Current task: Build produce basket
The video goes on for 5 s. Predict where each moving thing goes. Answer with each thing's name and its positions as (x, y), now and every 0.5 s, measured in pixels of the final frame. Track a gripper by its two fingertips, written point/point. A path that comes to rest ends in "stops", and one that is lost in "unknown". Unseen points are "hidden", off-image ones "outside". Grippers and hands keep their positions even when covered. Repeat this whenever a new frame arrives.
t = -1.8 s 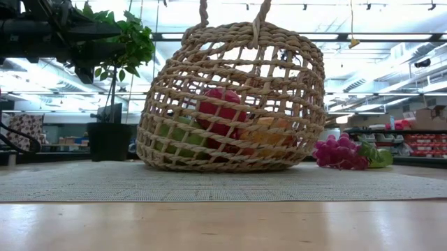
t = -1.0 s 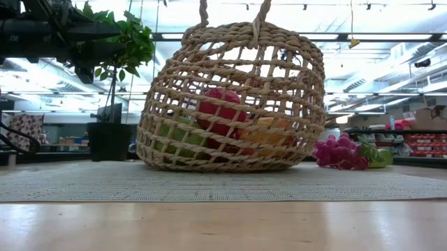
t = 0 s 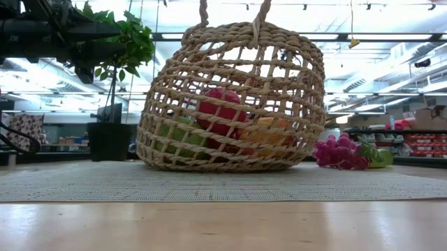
red pomegranate: hidden hidden hidden (248, 3) (259, 12) (267, 25) (263, 28) (254, 36) (246, 79) (242, 93) (240, 102)
robot's right gripper: outside outside (252, 1)/(254, 6) outside/(246, 14) (267, 23)/(250, 22) (277, 46)/(256, 29) (272, 37)/(255, 36) (250, 26)/(259, 49) (242, 71)/(249, 90) (250, 93)/(248, 106) (255, 57)/(253, 75)

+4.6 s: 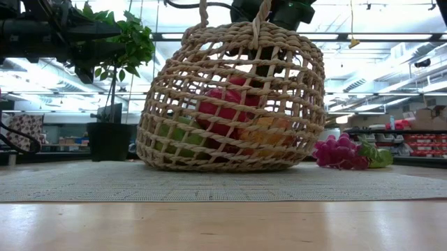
red pomegranate: (241, 96) (239, 104) (238, 112) (236, 121) stops
orange: hidden hidden hidden hidden hidden hidden hidden (410, 96) hidden hidden (249, 10)
robot's right gripper: (249, 93)/(247, 106) (262, 40)/(260, 62) (345, 17)/(337, 36) (390, 34)/(379, 66) outside outside outside outside/(422, 126) outside/(302, 1) outside outside

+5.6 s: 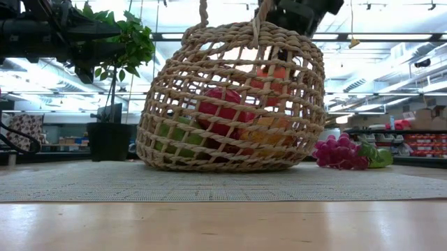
orange: (270, 85) (284, 97) (295, 107) stops
robot's right gripper: (265, 70)/(264, 86) (272, 86)/(271, 108) (283, 36)/(281, 54) (341, 54)/(337, 68) (371, 122)/(350, 120) (375, 147)/(351, 141) (370, 134)/(348, 129) (419, 104)/(392, 109) outside outside outside

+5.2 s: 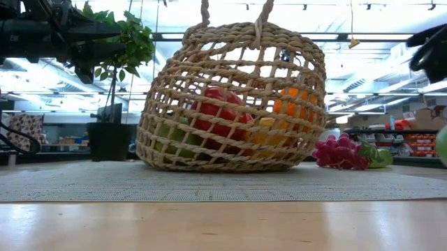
green apple: (446, 146) (378, 145) (352, 145) (353, 145) (352, 145) (356, 142) (364, 113) (372, 6) hidden (274, 11) (269, 20)
robot's right gripper: outside (400, 146)/(395, 141) (358, 122)/(363, 118) (350, 116)/(359, 113) (340, 138)/(345, 128) (327, 153)/(330, 143) (336, 132)/(332, 128) outside outside (270, 36)/(253, 15) (268, 54)/(245, 26)

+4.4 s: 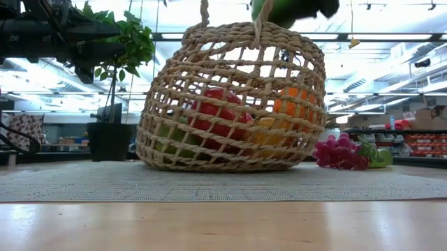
green apple: (275, 10) (270, 18) (265, 27) (259, 31) (249, 20) (240, 13) (240, 19) (242, 15) (242, 20) (254, 41) (263, 59)
robot's right gripper: (267, 24)/(253, 6) (269, 54)/(245, 26) (252, 46)/(241, 27) (238, 36)/(250, 43) (226, 12)/(239, 38) (221, 4)/(238, 41) (223, 19)/(238, 44) (222, 9)/(239, 42) (225, 5)/(234, 42) (234, 29)/(236, 51) (249, 60)/(251, 71)

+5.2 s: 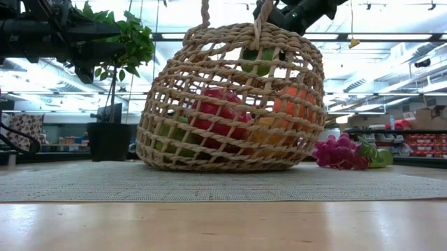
red pomegranate: (233, 125) (233, 125) (233, 125) (232, 125) (231, 125) (231, 125) (231, 125) (229, 125) (225, 125) stops
orange: (295, 108) (295, 108) (295, 108) (295, 108) (295, 108) (295, 108) (295, 108) (292, 106) (286, 104) stops
green apple: (260, 57) (254, 52) (275, 69) (271, 90) (267, 112) (268, 114) (269, 117) (269, 119) (267, 121) (264, 123) (264, 123)
robot's right gripper: (243, 54)/(249, 68) (238, 45)/(244, 63) (262, 65)/(256, 83) (253, 39)/(246, 58) outside/(319, 25) (438, 82)/(402, 93) (429, 120)/(403, 119) (387, 140)/(366, 133) (327, 134)/(307, 125) (360, 136)/(338, 128) (408, 126)/(372, 123)

